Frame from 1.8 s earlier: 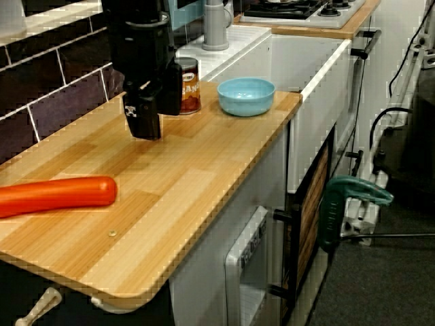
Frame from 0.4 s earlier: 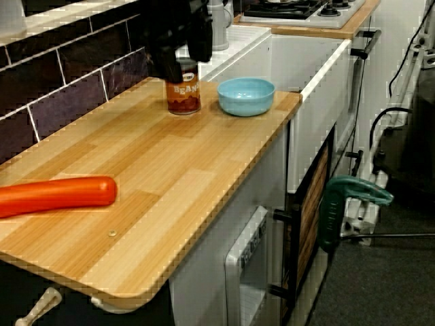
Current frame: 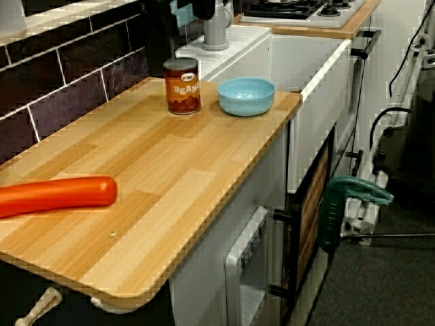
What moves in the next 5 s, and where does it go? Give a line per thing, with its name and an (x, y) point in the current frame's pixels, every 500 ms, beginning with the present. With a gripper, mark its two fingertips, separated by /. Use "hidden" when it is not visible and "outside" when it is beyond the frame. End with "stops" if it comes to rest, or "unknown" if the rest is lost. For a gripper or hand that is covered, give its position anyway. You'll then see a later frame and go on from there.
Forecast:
orange can of beans: (182, 86) (182, 86) (182, 86) (180, 88) (177, 90) (175, 92) (176, 96) (180, 106) (187, 119) (194, 131) (198, 139)
black robot gripper: (170, 36)/(204, 18) (172, 18)/(206, 3) (182, 32)/(214, 17) (183, 48)/(215, 33) (180, 65)/(211, 50) (174, 80)/(206, 65) (161, 87)/(191, 71) (158, 97)/(187, 78) (161, 108)/(191, 86) (164, 120)/(195, 93) (169, 121)/(201, 91)

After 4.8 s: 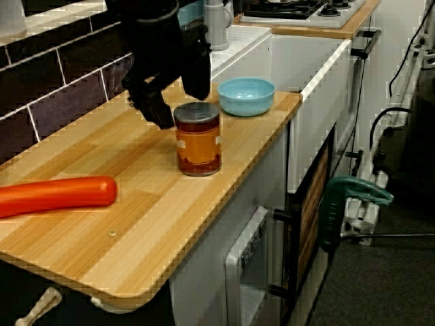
orange can of beans: (198, 139) (198, 139) (198, 139) (198, 139) (197, 139) (197, 138) (197, 137) (179, 134) (151, 129) (127, 125) (112, 123)
black robot gripper: (166, 127)/(198, 98) (174, 111)/(207, 81) (183, 95)/(215, 63) (217, 104)/(248, 72) (229, 120)/(255, 93) (231, 133)/(251, 113) (234, 147)/(247, 134) (217, 149)/(227, 141) (188, 144)/(196, 139) (159, 141)/(167, 134) (140, 141)/(151, 129)

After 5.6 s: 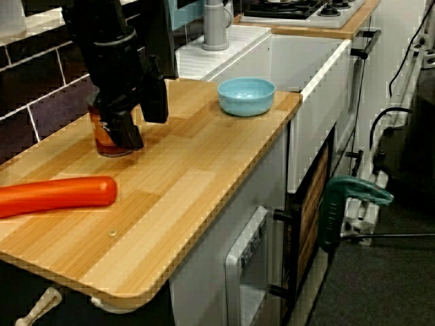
red toy sausage: (52, 197) (52, 197) (52, 197) (52, 197) (52, 197) (52, 197) (52, 197) (50, 195) (57, 178) (76, 139) (96, 99)
black robot gripper: (133, 148)/(156, 122) (120, 146)/(146, 116) (107, 144)/(135, 110) (89, 141)/(117, 108) (69, 150)/(96, 117) (50, 174)/(76, 140) (31, 199)/(56, 163) (40, 208)/(64, 177) (54, 198)/(77, 170) (74, 160)/(96, 135) (95, 121)/(115, 99)

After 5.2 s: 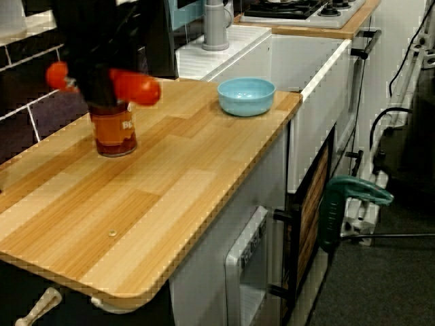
red toy sausage: (103, 84) (152, 58) (191, 47) (214, 57) (237, 67) (233, 72) (229, 77) stops
black robot gripper: (103, 106)/(123, 85) (150, 78)/(171, 60) (188, 65)/(208, 49) (210, 74)/(230, 59) (232, 83)/(251, 69) (230, 89)/(251, 75) (228, 95)/(250, 82) (219, 94)/(242, 79) (206, 87)/(231, 70) (194, 80)/(219, 60) (163, 85)/(189, 65)

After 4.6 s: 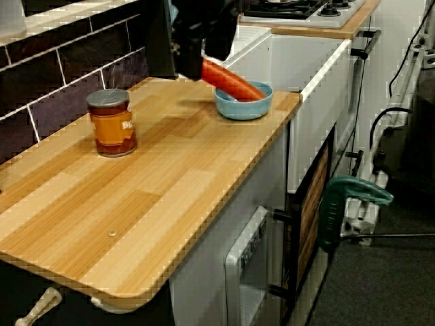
orange can of beans: (112, 123) (112, 123) (112, 123) (112, 123) (110, 125) (105, 129) (93, 140) (81, 152) stops
black robot gripper: (191, 79)/(217, 58) (156, 86)/(182, 67) (134, 91)/(158, 74) (134, 92)/(153, 78) (126, 102)/(141, 90) (115, 111)/(126, 103) (101, 114)/(111, 106) (87, 116)/(97, 110) (82, 128)/(101, 105) (64, 152)/(87, 120) (35, 184)/(58, 148)

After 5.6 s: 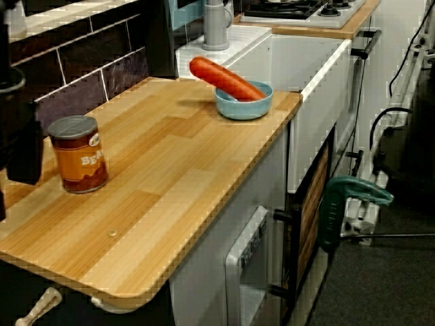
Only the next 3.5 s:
orange can of beans: (79, 154) (90, 152) (109, 149) (137, 145) (155, 143) stops
black robot gripper: (0, 221)/(24, 183) (23, 206)/(45, 168) (53, 190)/(73, 154) (94, 172)/(113, 140) (120, 159)/(138, 130) (124, 150)/(145, 120) (130, 138)/(153, 105) (136, 127)/(162, 91)

